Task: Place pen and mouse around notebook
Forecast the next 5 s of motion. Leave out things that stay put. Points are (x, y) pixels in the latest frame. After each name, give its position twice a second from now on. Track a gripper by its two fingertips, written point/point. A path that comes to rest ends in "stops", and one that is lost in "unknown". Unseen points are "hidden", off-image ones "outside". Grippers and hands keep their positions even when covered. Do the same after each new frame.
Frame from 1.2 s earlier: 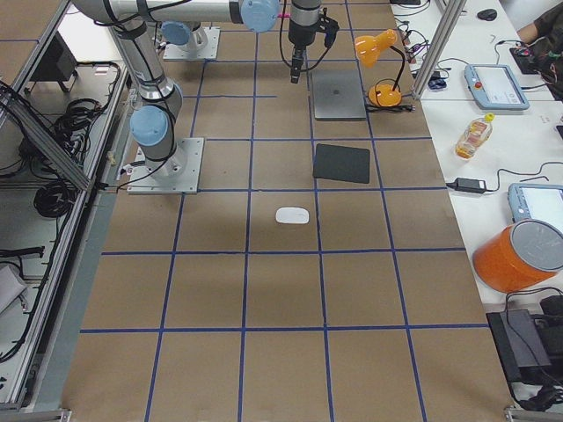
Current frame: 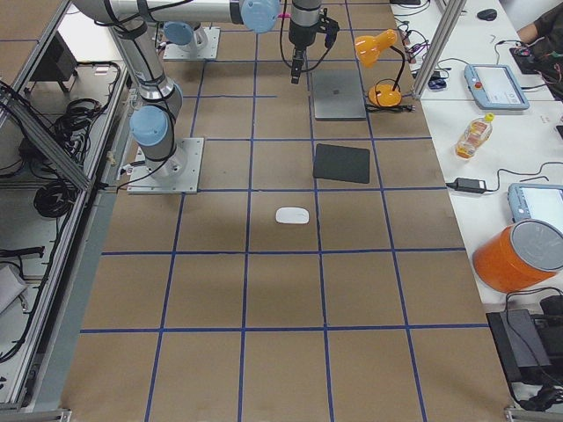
pink pen: (282, 15) hidden hidden hidden hidden (282, 15) (281, 14) (279, 21) (278, 37) (278, 53) (285, 77)
right gripper: (295, 84)/(296, 79) (296, 107)/(298, 102) (298, 130)/(301, 124) (300, 155)/(302, 149) (301, 181)/(303, 174) (302, 208)/(303, 200) (302, 224)/(303, 215) (300, 229)/(301, 219) stops
left gripper: outside outside outside outside outside (287, 18)/(287, 13) (285, 16)/(284, 12) (283, 22)/(282, 18) (283, 37)/(280, 34) (283, 51)/(279, 49) (289, 73)/(284, 72)

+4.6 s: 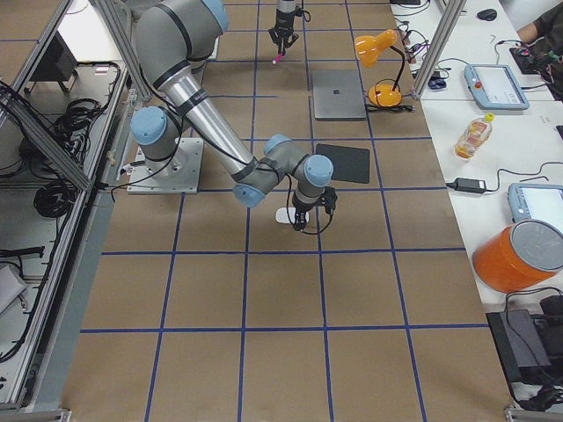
white computer mouse: (292, 215) (292, 215) (297, 212) (302, 209) (310, 203) (327, 186) (345, 169) (351, 159) stops
pink pen: (278, 57) (287, 83) (289, 89) (290, 92) (291, 95) hidden hidden hidden hidden hidden hidden
right gripper: (298, 230)/(299, 219) (298, 229)/(299, 219) (303, 225)/(304, 216) (308, 221)/(308, 212) (315, 214)/(315, 206) (332, 195)/(331, 187) (349, 177)/(347, 168) (355, 167)/(352, 158) (351, 165)/(349, 155) (346, 154)/(344, 144) (334, 124)/(334, 115)
left gripper: (283, 55)/(279, 53) (291, 79)/(286, 78) (296, 74)/(287, 71) (301, 66)/(287, 60) (305, 60)/(287, 52) outside outside outside outside outside outside

